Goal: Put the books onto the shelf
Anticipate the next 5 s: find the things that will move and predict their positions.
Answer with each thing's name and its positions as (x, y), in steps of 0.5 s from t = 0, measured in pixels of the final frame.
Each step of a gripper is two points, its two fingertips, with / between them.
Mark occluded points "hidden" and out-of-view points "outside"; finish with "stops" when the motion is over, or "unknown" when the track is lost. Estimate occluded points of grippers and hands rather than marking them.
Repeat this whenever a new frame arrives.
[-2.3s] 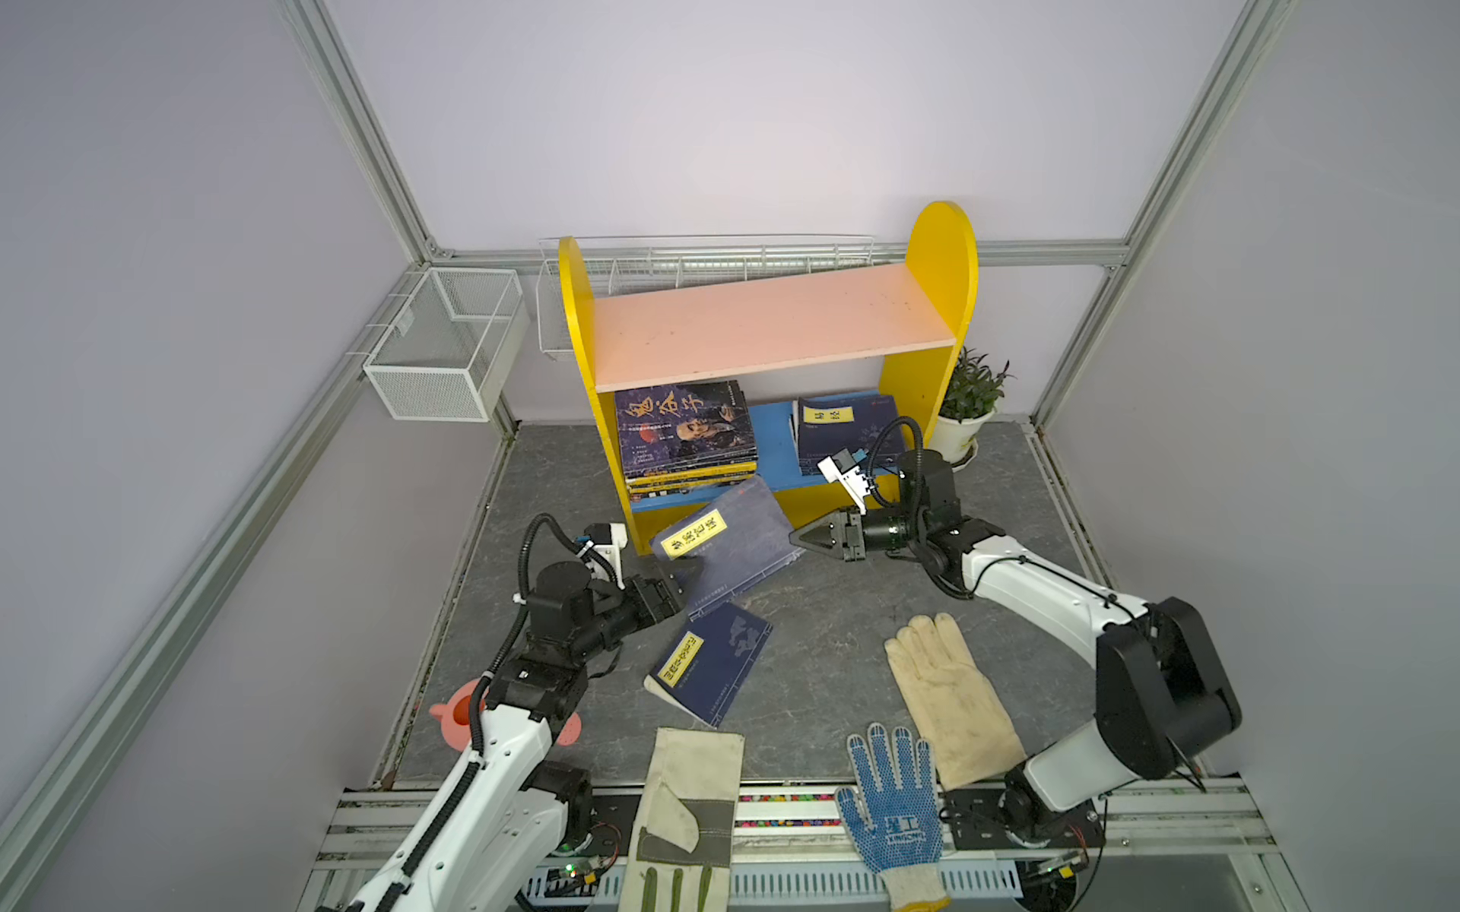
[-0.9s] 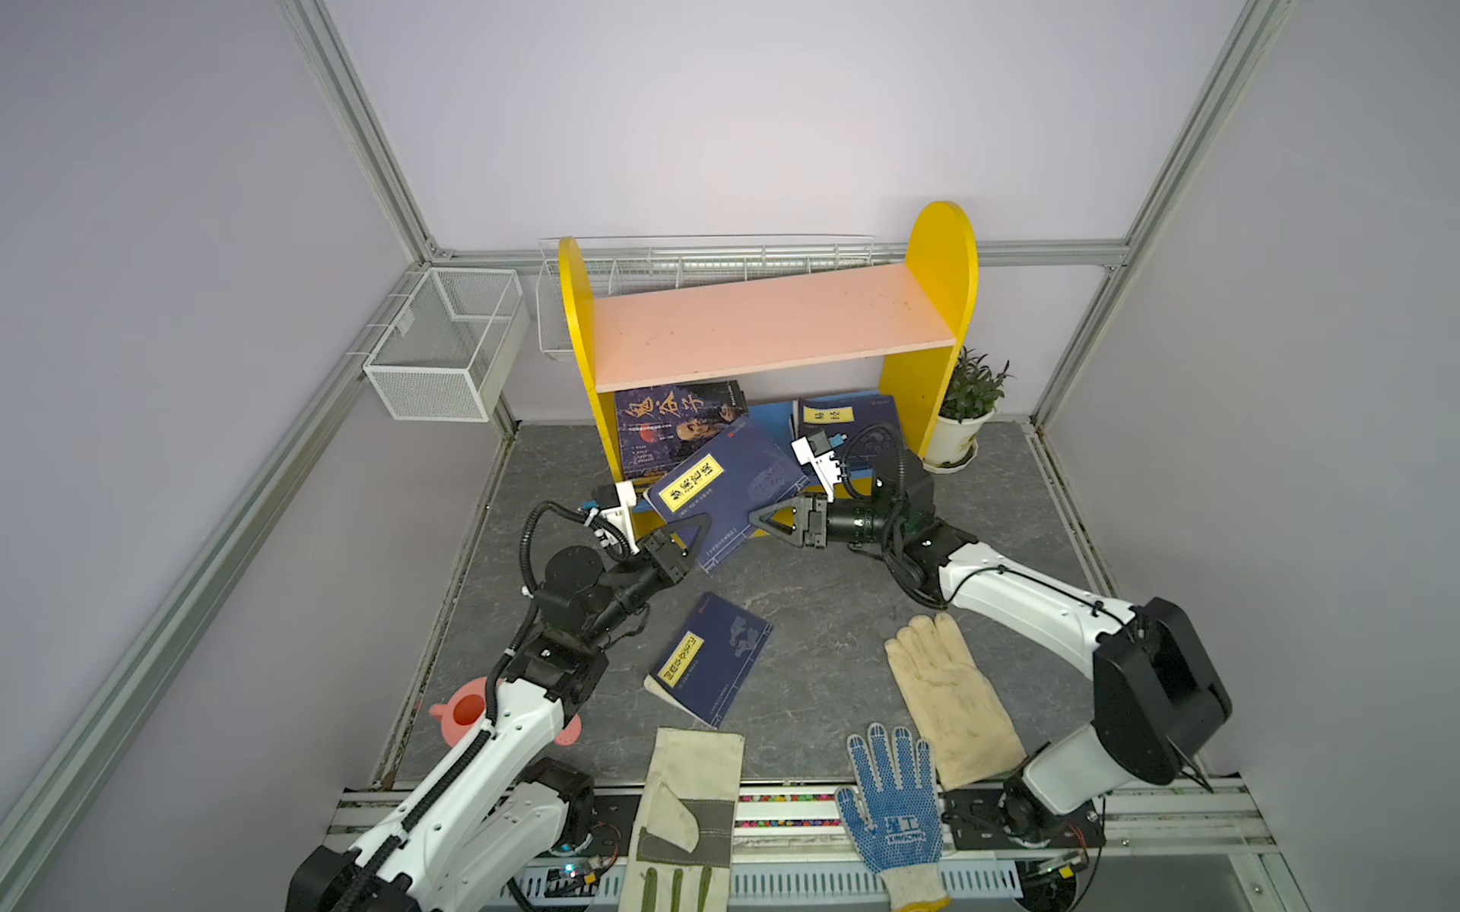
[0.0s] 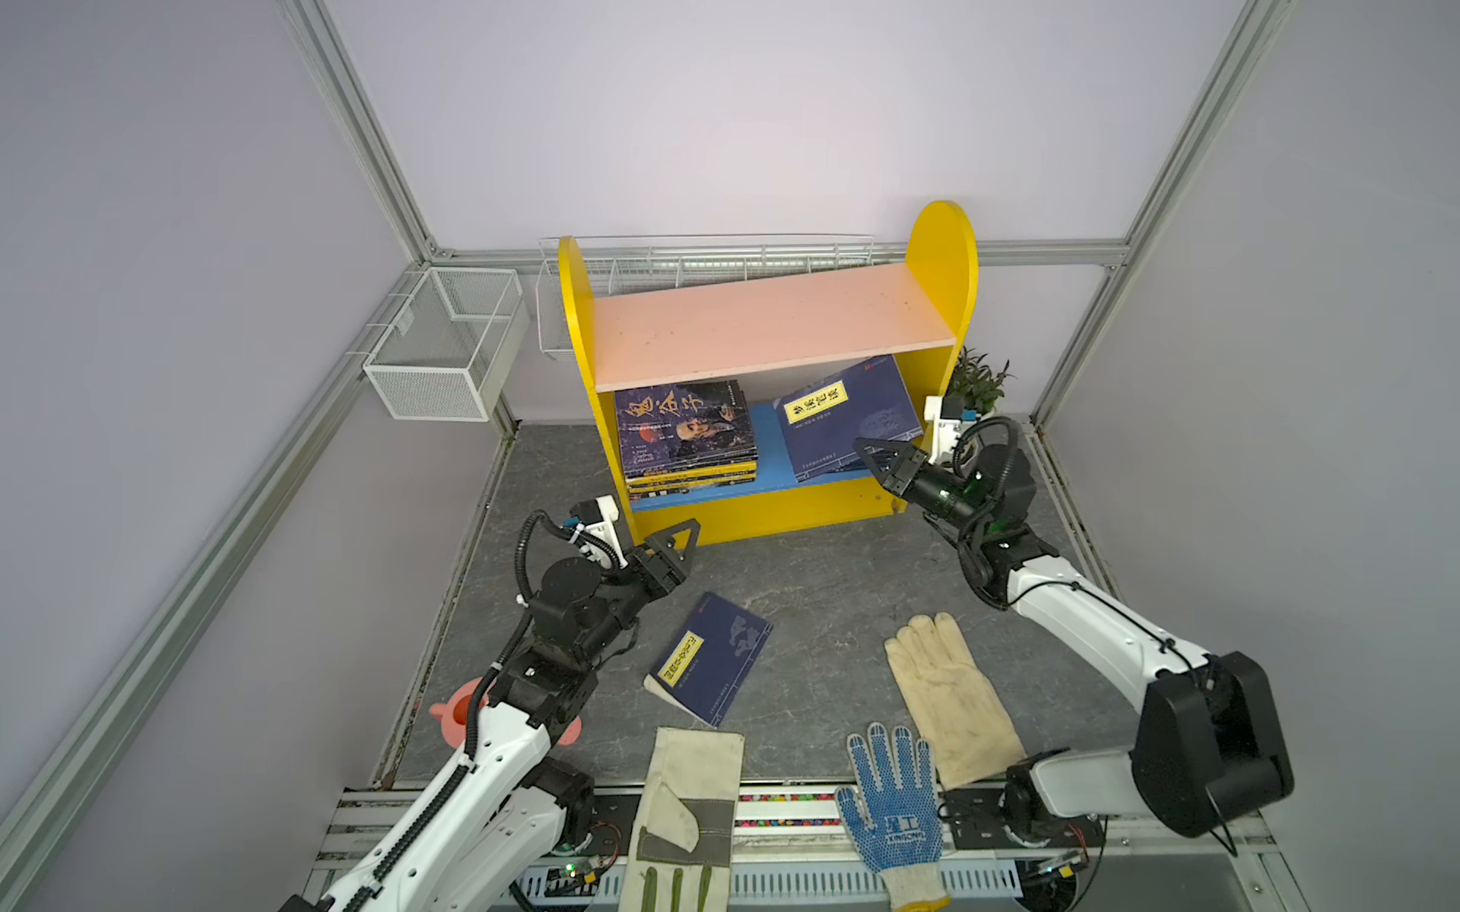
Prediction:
robot's left gripper: (672, 537)/(695, 524) (669, 549)/(696, 534) (660, 555)/(688, 540) (657, 557)/(685, 542) (659, 558)/(686, 543) (657, 560)/(685, 543) (652, 567)/(680, 547) (648, 571)/(676, 550) (633, 589)/(666, 567) (631, 634)/(673, 616) (652, 666)/(691, 652)
robot's right gripper: (856, 442)/(857, 443) (860, 439)/(861, 442) (849, 421)/(855, 435) (852, 445)/(862, 473) (872, 454)/(880, 480) (849, 471)/(854, 476) (839, 469)/(844, 472) (852, 463)/(858, 468) (850, 462)/(861, 470) (771, 594)/(796, 577) (779, 682)/(795, 653)

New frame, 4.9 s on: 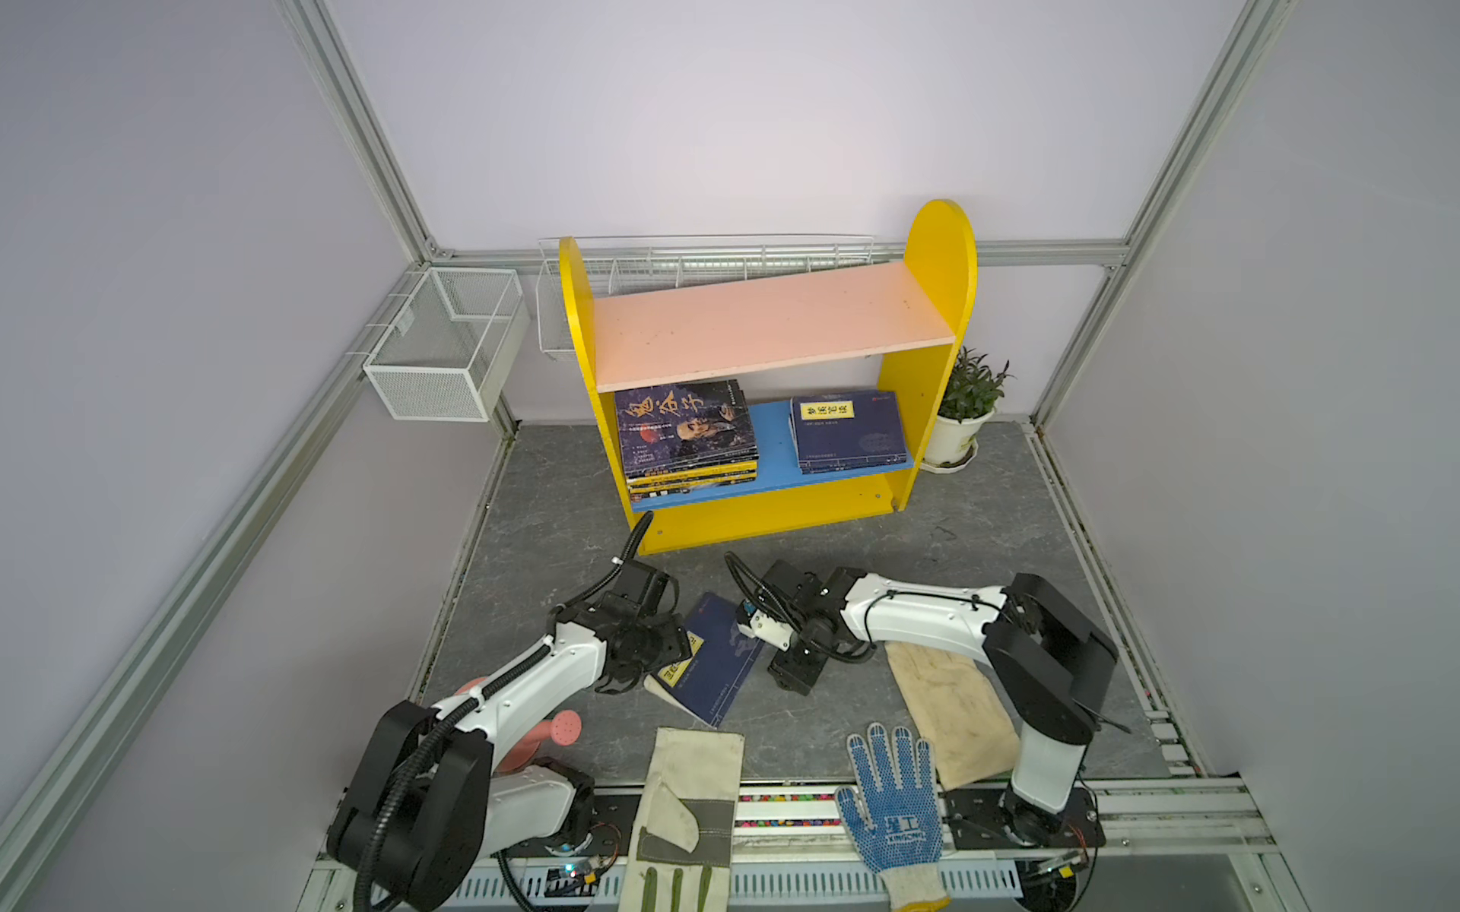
dark blue book with yellow label: (709, 659) (729, 646) (757, 618) (757, 618) (746, 618) (764, 616) (768, 613) (766, 599) (765, 570) stops
robot's left gripper: (647, 661)/(687, 646) (692, 658)/(730, 654) (713, 648)/(748, 648) (712, 645)/(746, 645) (717, 643)/(729, 643) (733, 636)/(738, 636) (734, 635)/(737, 635) (737, 615)/(739, 615) (734, 598)/(736, 599) stops
robot's right gripper: (782, 686)/(799, 657) (761, 659)/(779, 634) (771, 611)/(794, 597) (770, 623)/(793, 612) (764, 612)/(782, 605) (751, 611)/(763, 605) (791, 612)/(810, 611) (789, 611)/(808, 611) (799, 563)/(813, 562) (810, 544)/(826, 541) (806, 546)/(821, 539)

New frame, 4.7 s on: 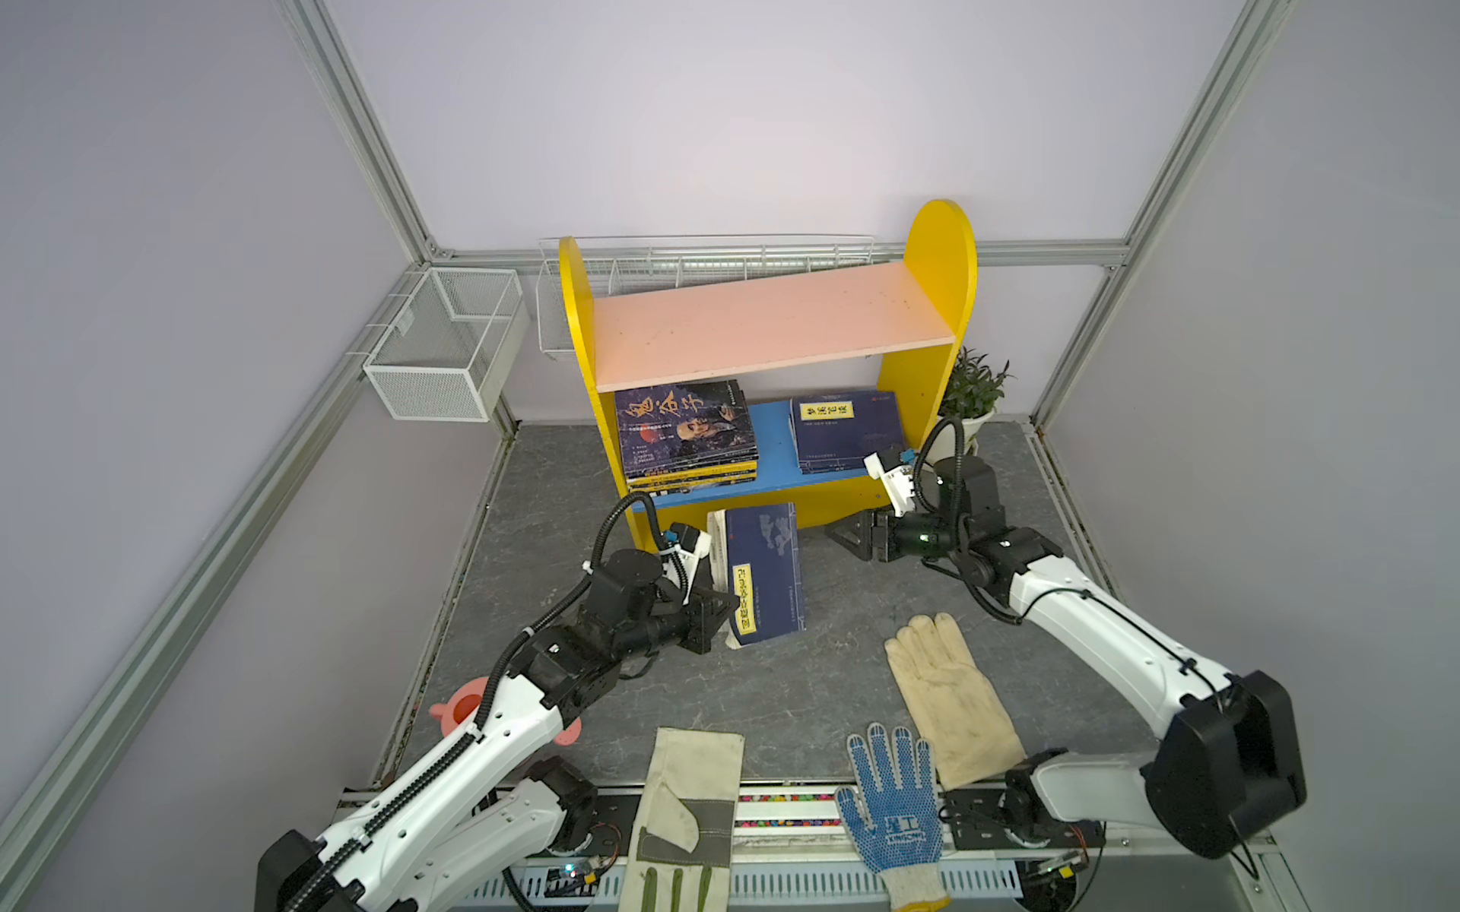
dark blue book with yellow label: (760, 572) (766, 575) (784, 535) (807, 484) (847, 406) (855, 411) (854, 415) (851, 422) (851, 429) stops
robot's left gripper: (734, 600)/(736, 600) (739, 601)/(741, 602) (738, 599)/(740, 600) (712, 569)/(745, 574) (712, 571)/(745, 576) (709, 578)/(742, 583) (706, 583)/(740, 588) stops
robot's right gripper: (825, 530)/(844, 526) (789, 568)/(802, 561) (790, 573)/(792, 572) (838, 491)/(839, 491) (850, 426)/(851, 428) (856, 428)/(857, 431) (852, 435)/(852, 438) (852, 422)/(853, 443) (839, 424)/(843, 455) (848, 426)/(857, 459) (834, 440)/(846, 472)

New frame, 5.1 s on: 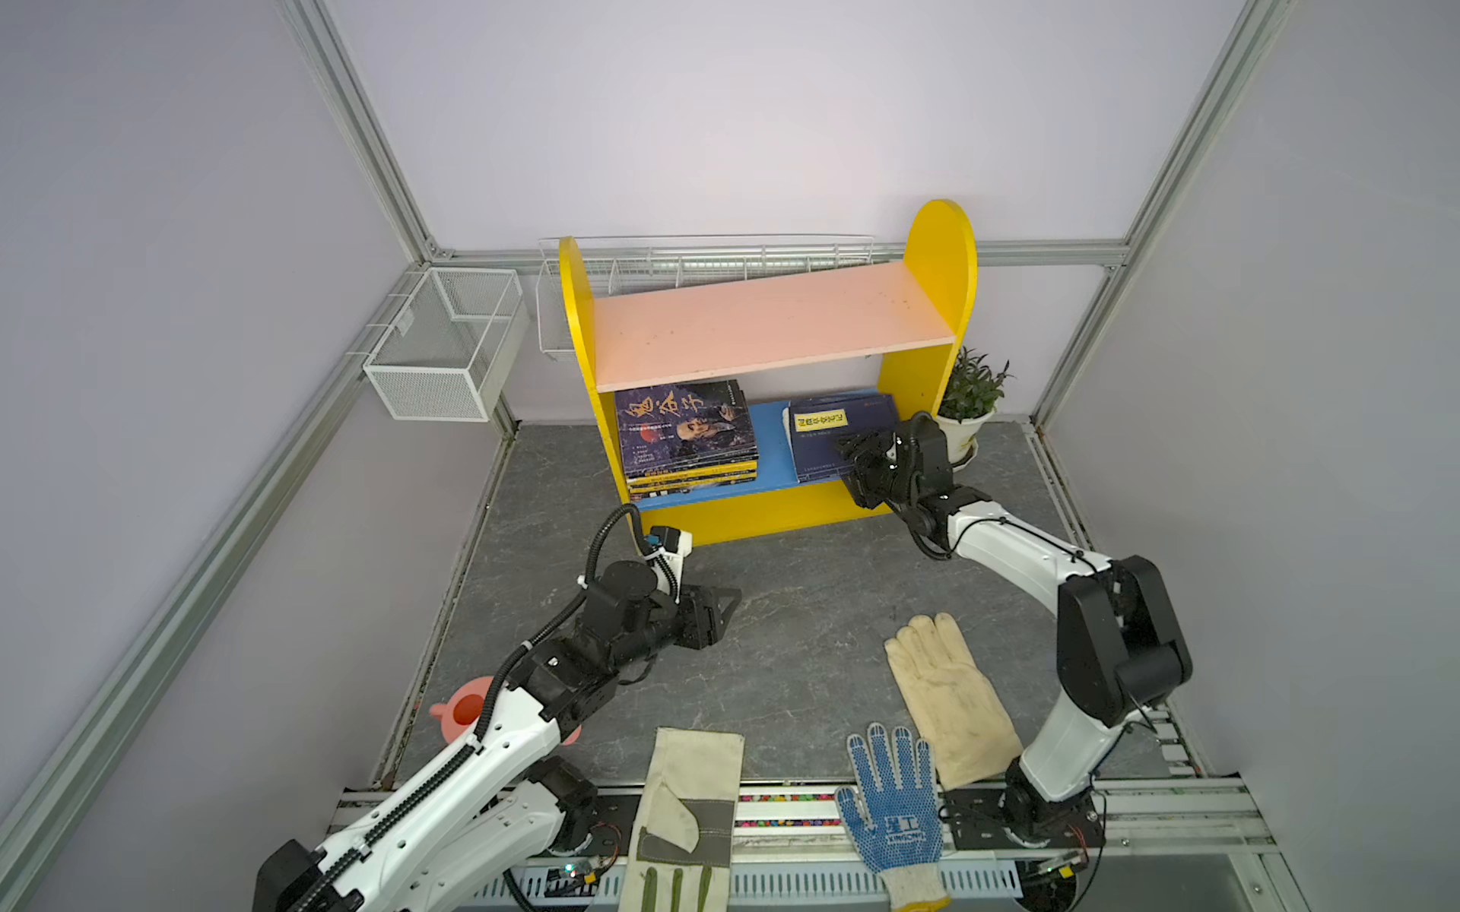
robot's left gripper: (706, 590)/(739, 595) (705, 593)/(738, 598) (706, 594)/(739, 598) (708, 595)/(741, 599) (705, 592)/(739, 596) (704, 591)/(738, 595) (704, 591)/(738, 595) (665, 584)/(703, 581) (473, 610)/(536, 564) (487, 598)/(541, 564) (516, 556)/(570, 533)
robot's right gripper: (832, 440)/(841, 471) (835, 427)/(839, 457) (848, 456)/(864, 486) (846, 474)/(849, 476) (804, 483)/(807, 484) (813, 466)/(817, 468) (836, 453)/(841, 456) (894, 457)/(905, 463) (971, 505)/(1025, 519) (941, 528)/(990, 531) (978, 507)/(1034, 519)

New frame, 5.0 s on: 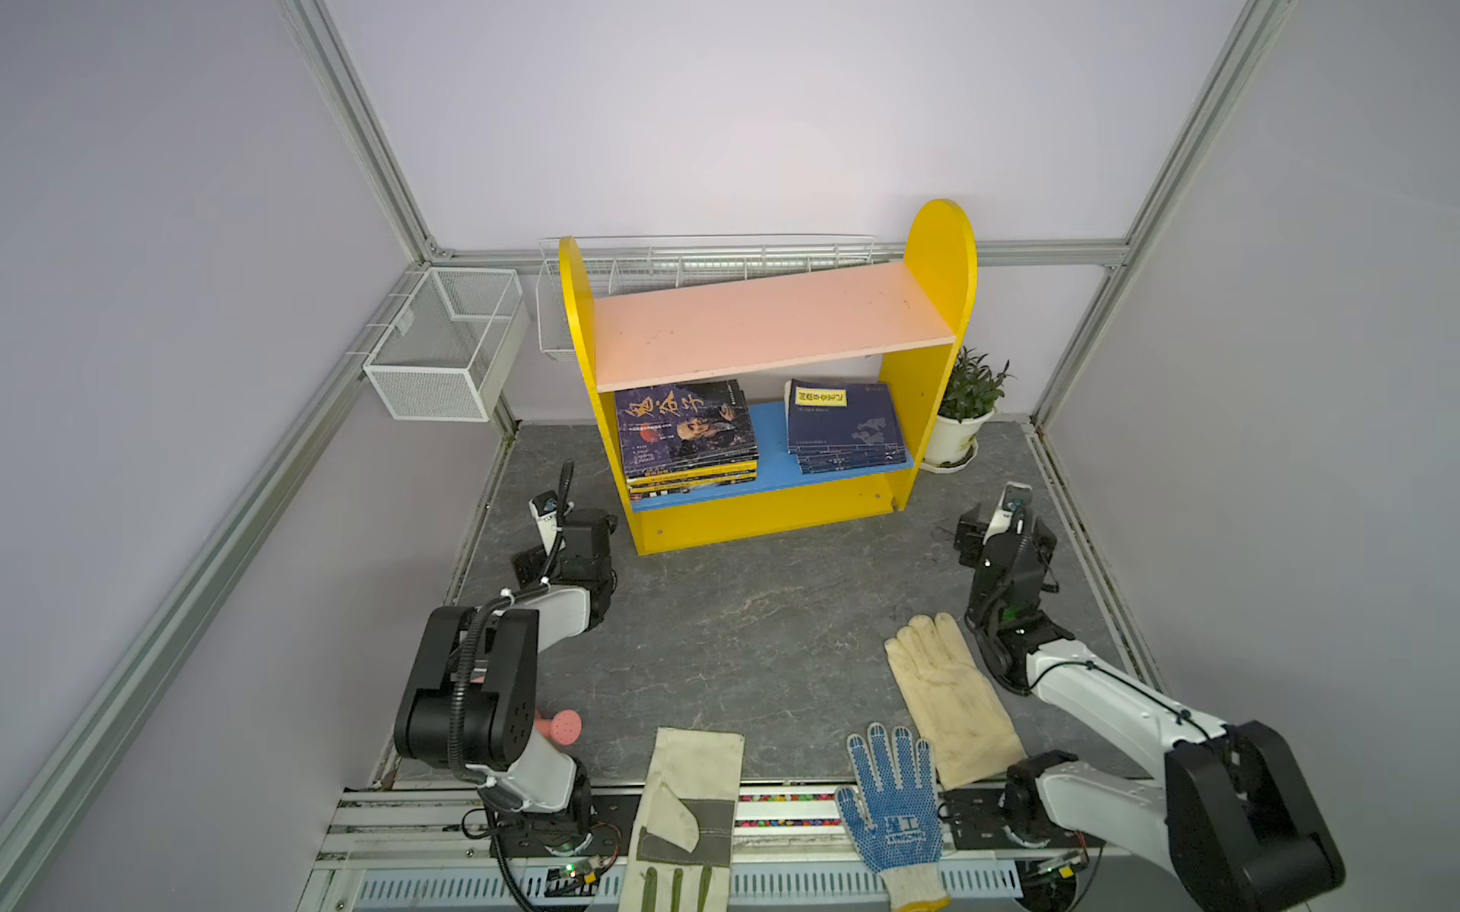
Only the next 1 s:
robot's right gripper: (978, 507)/(1033, 519) (965, 546)/(1016, 548) (949, 541)/(997, 541)

